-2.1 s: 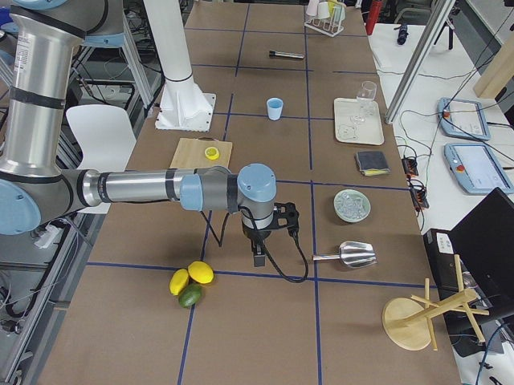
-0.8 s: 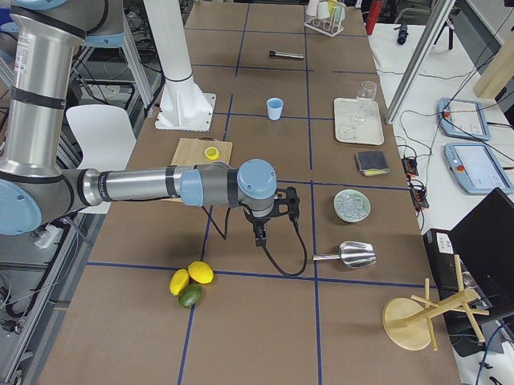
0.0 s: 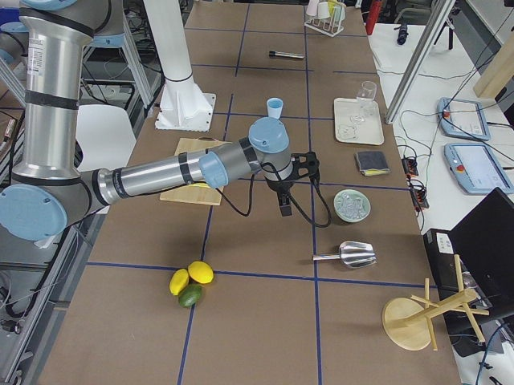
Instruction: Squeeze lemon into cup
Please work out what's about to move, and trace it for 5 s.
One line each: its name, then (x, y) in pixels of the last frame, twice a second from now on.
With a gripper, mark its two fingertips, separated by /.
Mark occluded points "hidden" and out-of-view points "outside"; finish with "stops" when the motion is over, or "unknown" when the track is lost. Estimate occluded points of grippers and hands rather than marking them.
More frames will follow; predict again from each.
robot's right gripper: (284, 185)/(289, 210) (276, 167)/(280, 189) (257, 147)/(259, 166) (237, 140)/(238, 157) (219, 137)/(219, 152) (216, 143)/(215, 157) (215, 144)/(214, 159) (214, 146)/(213, 160) stops

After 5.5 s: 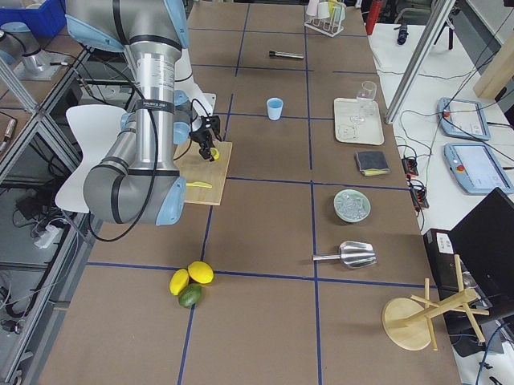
yellow lemon slice: (213, 153) (214, 151) (216, 148) (220, 140) (224, 132) (231, 123) (247, 109) (262, 95) (267, 95) (272, 96) (275, 96)
robot's right gripper: (213, 150)/(212, 161) (213, 149)/(213, 159) (216, 148)/(215, 157) (220, 142)/(219, 152) (223, 134)/(222, 140) (233, 116)/(232, 122) (250, 100)/(249, 106) (269, 91)/(268, 96) (275, 91)/(275, 96) (275, 94)/(274, 99) (274, 91)/(274, 100)

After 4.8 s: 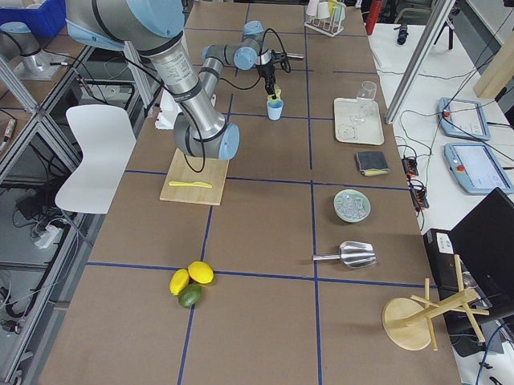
robot's left gripper: outside outside outside outside outside outside/(301, 0) (304, 13)/(297, 18) (298, 34)/(297, 40) (299, 46)/(298, 51) (301, 50)/(300, 56) (300, 53)/(298, 58)
robot's right gripper: (274, 94)/(274, 99) (275, 88)/(274, 99) (283, 89)/(285, 101) (302, 108)/(309, 122) (310, 145)/(320, 162) (296, 201)/(304, 222) (283, 221)/(289, 245) (280, 225)/(286, 249) stops

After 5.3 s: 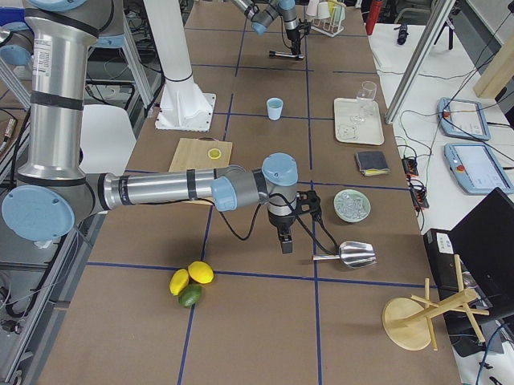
metal muddler with black tip: (287, 55) (287, 54) (290, 52) (298, 48) (301, 49) (295, 61) (289, 73) (283, 84) (280, 94) (278, 96) (282, 88)
robot's left gripper: (299, 55)/(297, 60) (298, 56)/(297, 59) (300, 54)/(299, 56) (314, 45)/(312, 48) (311, 49)/(306, 51) (298, 56)/(292, 57) (292, 67)/(286, 67) (294, 75)/(289, 76) (290, 85)/(285, 86) (288, 88)/(283, 89) (289, 80)/(284, 81)
robot's right gripper: (280, 226)/(286, 251) (281, 226)/(286, 250) (281, 225)/(286, 250) (281, 226)/(286, 250) (281, 228)/(286, 253) (275, 234)/(281, 261) (272, 237)/(278, 264) stops

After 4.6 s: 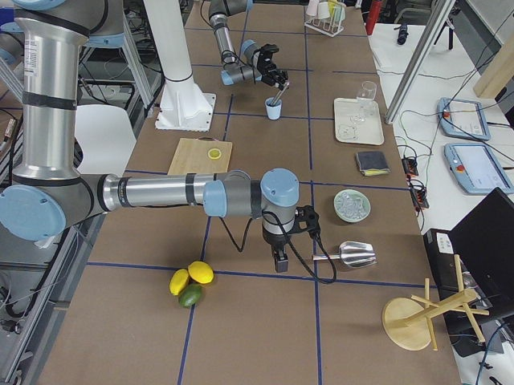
metal muddler with black tip: (278, 96) (283, 85) (290, 72) (300, 56) (298, 43) (295, 40) (292, 45) (288, 49) (286, 52) (284, 55) (283, 56)
robot's left gripper: (288, 88)/(283, 89) (292, 75)/(286, 76) (303, 61)/(298, 62) (316, 49)/(312, 52) (316, 39)/(314, 42) (307, 42)/(306, 45) (302, 48)/(302, 50) (300, 50)/(299, 53) (296, 55)/(296, 57) stops

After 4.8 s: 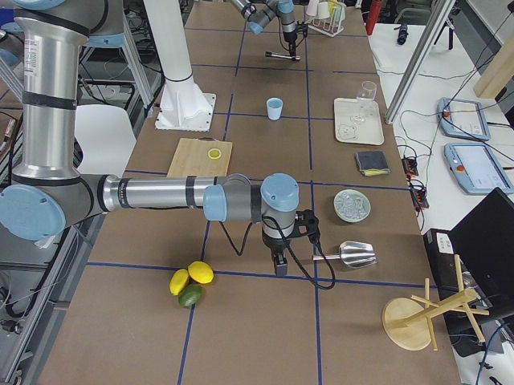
robot's left gripper: (294, 57)/(294, 60) (294, 57)/(294, 60) (295, 52)/(293, 61) (303, 35)/(299, 44) (310, 0)/(306, 10) outside/(296, 3) outside/(282, 4) outside/(282, 1) outside stops

